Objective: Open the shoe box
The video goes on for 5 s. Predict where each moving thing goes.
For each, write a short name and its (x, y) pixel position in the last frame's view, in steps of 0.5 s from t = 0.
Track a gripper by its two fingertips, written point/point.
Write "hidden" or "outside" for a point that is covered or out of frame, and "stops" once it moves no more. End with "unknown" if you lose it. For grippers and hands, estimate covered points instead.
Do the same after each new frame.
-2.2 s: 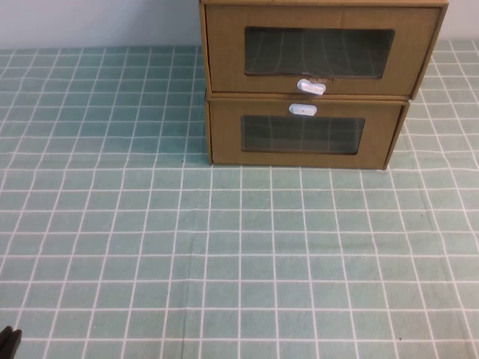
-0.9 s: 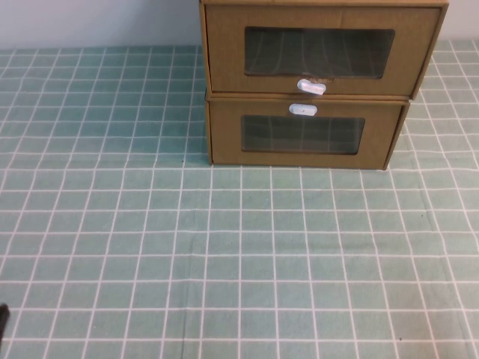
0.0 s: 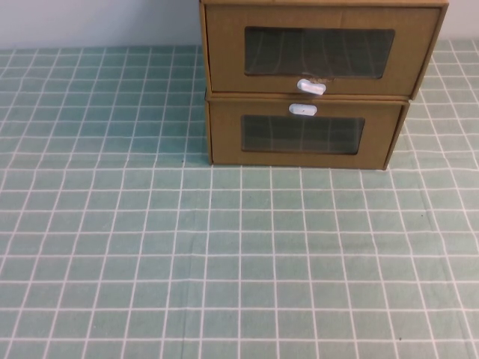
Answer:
brown cardboard shoe box with window: (320, 49) (320, 49) (320, 49) (322, 52) (324, 55) (326, 56) (328, 55) (330, 55) (332, 53) stops
robot's right gripper: outside outside outside (386, 108)/(386, 108) (337, 130)/(345, 103) (315, 122)/(328, 94) (322, 112)/(331, 95) (321, 112)/(331, 95) (322, 114)/(331, 97) (310, 138)/(310, 137) (326, 141)/(332, 128)

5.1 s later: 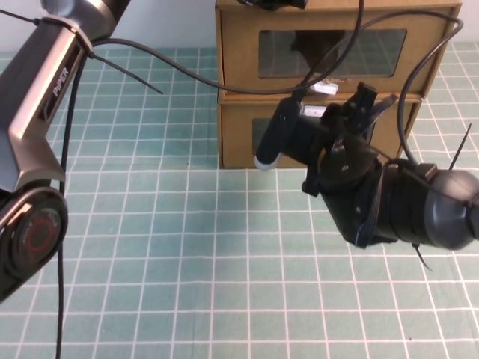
robot's right gripper: (325, 137)/(335, 121) (319, 113)/(330, 95) (329, 99)/(330, 97) (323, 140)/(323, 140) (343, 123)/(352, 109) (332, 134)/(344, 111) (347, 119)/(356, 95) (338, 119)/(347, 95) (330, 122)/(339, 99) (324, 107)/(334, 84) (327, 100)/(332, 89)

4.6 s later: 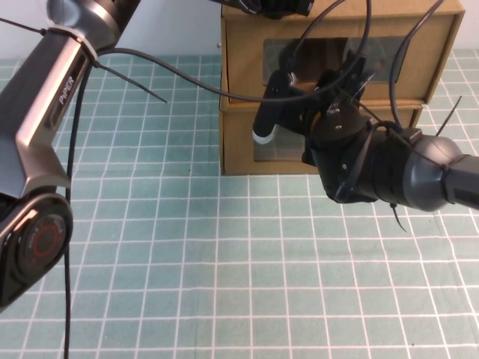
robot's right gripper: (324, 107)/(334, 84) (328, 101)/(333, 91) (325, 136)/(326, 134) (341, 121)/(346, 113) (328, 107)/(336, 92) (328, 105)/(336, 89) (335, 105)/(337, 99) (334, 126)/(335, 125) (325, 120)/(340, 91) (325, 111)/(338, 87) (338, 114)/(344, 104)

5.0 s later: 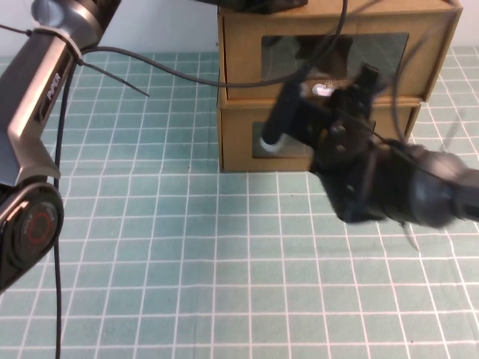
robot's right gripper: (338, 114)/(344, 104) (356, 119)/(357, 118) (342, 134)/(352, 100) (319, 116)/(329, 85) (322, 116)/(331, 88) (326, 115)/(335, 87) (321, 112)/(331, 85) stops

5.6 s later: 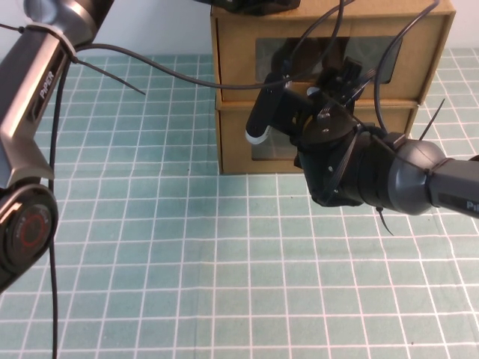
brown cardboard shoe box with window: (329, 55) (329, 55) (329, 55) (329, 55) (329, 55) (329, 55) (327, 55) (325, 55) (320, 57) (317, 68) (315, 79)
robot's left gripper: outside outside outside outside outside outside outside outside outside outside (321, 1)/(321, 1)
robot's right gripper: (315, 121)/(333, 86) (317, 120)/(333, 92) (329, 109)/(342, 89) (319, 109)/(333, 91) (319, 106)/(331, 89) (322, 100)/(327, 92) (318, 101)/(324, 93) (315, 100)/(319, 94) (308, 100)/(309, 98) (300, 135)/(301, 133) (272, 172)/(272, 172)

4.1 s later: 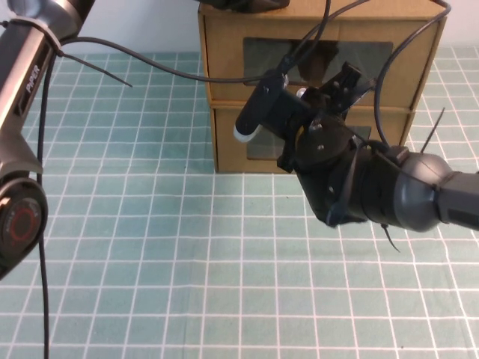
brown cardboard shoe box with window: (319, 58) (317, 71) (315, 79) stops
robot's right gripper: (307, 105)/(309, 103) (288, 138)/(288, 137) (275, 168)/(275, 168) (305, 146)/(320, 118) (314, 160)/(324, 133) (318, 156)/(329, 130) (302, 147)/(314, 121) (308, 138)/(310, 133) (289, 151)/(289, 151) (280, 160)/(280, 160) (314, 113)/(314, 113)

